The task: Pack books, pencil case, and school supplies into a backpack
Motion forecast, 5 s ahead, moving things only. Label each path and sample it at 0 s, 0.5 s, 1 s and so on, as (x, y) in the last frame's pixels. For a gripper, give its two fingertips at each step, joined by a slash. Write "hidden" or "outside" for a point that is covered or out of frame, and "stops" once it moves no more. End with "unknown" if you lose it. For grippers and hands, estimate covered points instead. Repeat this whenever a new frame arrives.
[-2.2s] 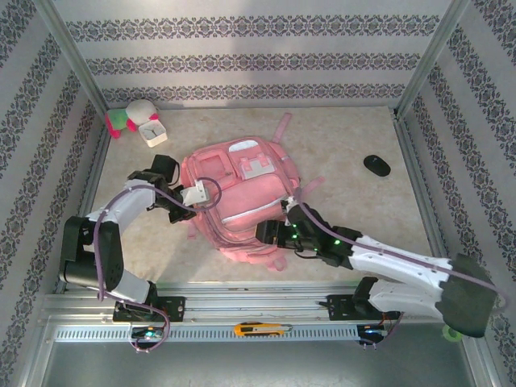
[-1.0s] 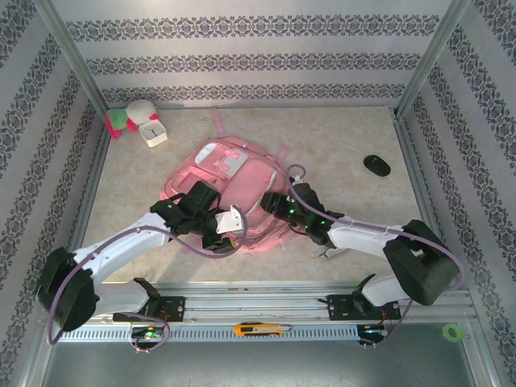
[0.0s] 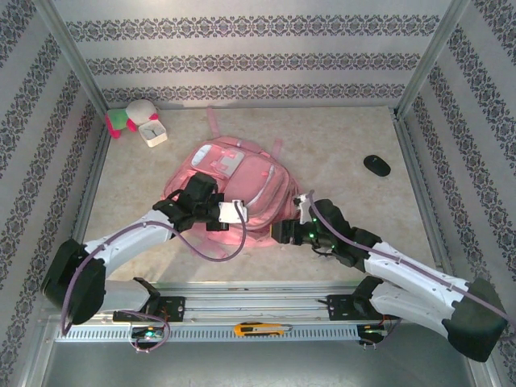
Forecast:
pink backpack: (232, 191) (240, 192) (242, 193) (241, 193) (241, 193) (240, 193) (244, 191) (251, 187) (249, 188) (246, 189) (240, 192)
robot's left gripper: (240, 213)/(240, 213) (244, 210)/(244, 210) (244, 210)/(244, 210) (244, 208)/(244, 209) (239, 205)/(241, 216) (184, 203)/(198, 203) (186, 212)/(199, 206) (201, 176)/(217, 187) (254, 203)/(255, 225) (262, 213)/(262, 213) (240, 216)/(240, 217)
robot's right gripper: (270, 229)/(283, 227) (253, 236)/(268, 235) (253, 225)/(260, 225) (267, 224)/(267, 224) (277, 225)/(277, 225) (278, 230)/(278, 230) (266, 239)/(266, 239) (265, 235)/(265, 235) (265, 235)/(265, 235) (269, 233)/(269, 233) (278, 228)/(278, 228)

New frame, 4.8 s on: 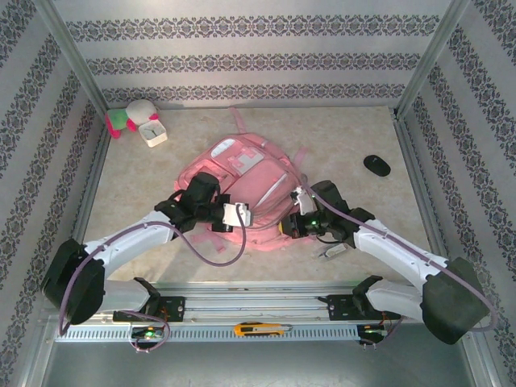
pink backpack: (243, 191) (237, 194) (236, 194) (235, 193) (235, 193) (234, 195) (232, 198) (230, 200) (229, 203) stops
robot's left gripper: (248, 214)/(248, 215) (245, 212)/(245, 232) (259, 216)/(262, 231) (255, 219)/(255, 219) (256, 218)/(256, 218) (234, 212)/(237, 223) (258, 226)/(260, 236) (227, 226)/(227, 226) (239, 215)/(245, 234) (243, 224)/(244, 227) (217, 220)/(217, 224)
robot's right gripper: (281, 227)/(281, 227) (275, 232)/(275, 232) (275, 233)/(275, 233) (272, 232)/(274, 231) (273, 234)/(273, 234) (267, 233)/(267, 233) (267, 234)/(267, 234) (273, 224)/(273, 224) (261, 236)/(261, 236) stops

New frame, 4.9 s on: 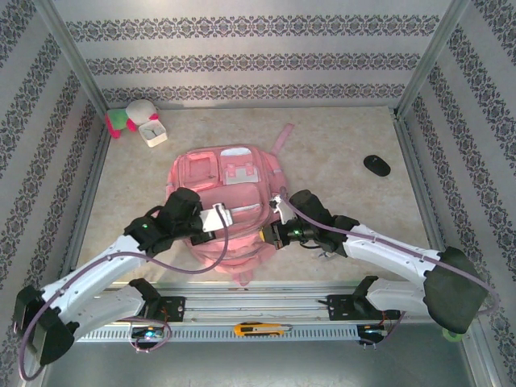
robot's left gripper: (222, 220)/(222, 220) (246, 227)/(249, 247) (245, 228)/(245, 228) (229, 225)/(232, 242) (256, 225)/(257, 227) (239, 234)/(239, 234) (225, 181)/(246, 199) (176, 212)/(195, 210) (197, 227)/(210, 223) (193, 200)/(211, 210) (221, 220)/(226, 245)
robot's right gripper: (261, 234)/(261, 234) (258, 237)/(258, 237) (269, 224)/(269, 224) (266, 226)/(266, 226) (266, 225)/(266, 225) (270, 209)/(270, 209) (278, 187)/(291, 188) (256, 234)/(270, 236) (270, 207)/(281, 212) (280, 194)/(292, 195) (270, 219)/(283, 217)

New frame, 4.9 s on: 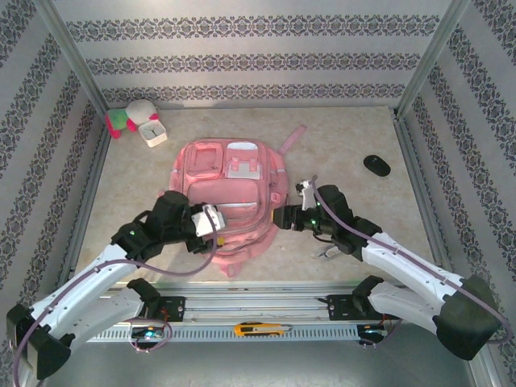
pink backpack: (229, 199) (229, 199) (228, 195) (221, 190) (224, 202) (225, 210) stops
robot's left gripper: (217, 215)/(224, 238) (226, 213)/(230, 231) (226, 183)/(226, 183) (218, 151)/(218, 151) (223, 188)/(223, 189) (223, 201)/(226, 222) (235, 211)/(236, 235) (239, 218)/(240, 237) (230, 217)/(230, 217) stops
robot's right gripper: (272, 213)/(284, 211) (268, 225)/(280, 224) (278, 217)/(290, 217) (269, 199)/(280, 197) (283, 196)/(296, 196) (287, 203)/(300, 200) (285, 204)/(299, 201) (284, 206)/(297, 202) (268, 216)/(274, 202) (252, 218)/(251, 203) (247, 220)/(247, 209)

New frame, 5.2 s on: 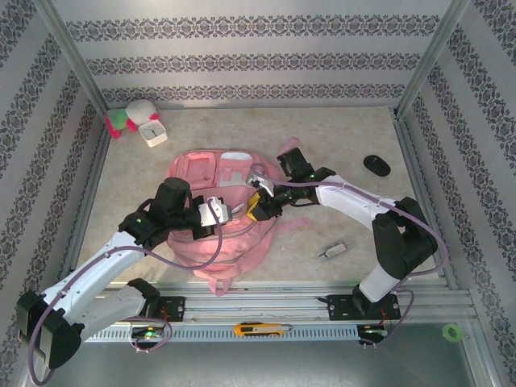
pink backpack: (222, 212) (224, 208) (230, 207) (236, 206) (242, 205) (244, 210) (245, 210) (246, 206) stops
robot's left gripper: (230, 216)/(230, 216) (233, 208)/(233, 208) (241, 193)/(253, 206) (194, 211)/(209, 208) (215, 214)/(215, 214) (208, 202)/(208, 202) (211, 193)/(221, 191) (250, 202)/(257, 218) (260, 210)/(260, 210) (261, 210)/(261, 210) (273, 208)/(273, 208)
robot's right gripper: (246, 215)/(247, 210) (251, 211)/(251, 211) (265, 211)/(265, 211) (277, 209)/(277, 209) (277, 209)/(277, 209) (274, 224)/(274, 224) (272, 222)/(272, 222) stops

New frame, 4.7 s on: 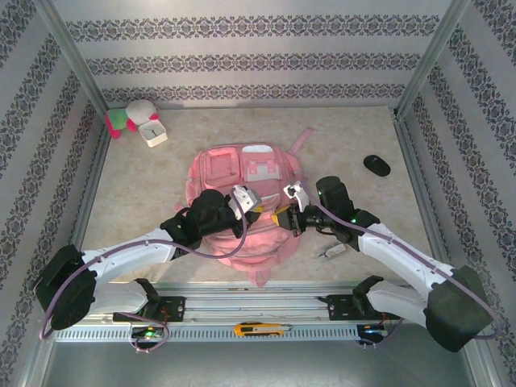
pink backpack: (244, 205) (250, 203) (256, 201) (258, 201) (258, 201) (257, 199) (253, 198) (249, 200) (245, 203) (243, 205) (241, 209)
robot's left gripper: (264, 209)/(264, 209) (263, 195)/(275, 208) (248, 209)/(256, 229) (256, 213)/(261, 233) (253, 212)/(256, 236) (257, 222)/(257, 222) (257, 217)/(257, 217) (235, 219)/(235, 219) (226, 216)/(226, 216) (211, 196)/(221, 211) (207, 212)/(218, 216)
robot's right gripper: (272, 217)/(272, 217) (281, 216)/(281, 216) (292, 210)/(292, 210) (291, 210)/(291, 210) (291, 210)/(291, 210) (285, 209)/(285, 209) (271, 221)/(277, 218) (278, 208)/(286, 195) (273, 215)/(274, 203) (267, 208)/(267, 208) (258, 205)/(258, 205)

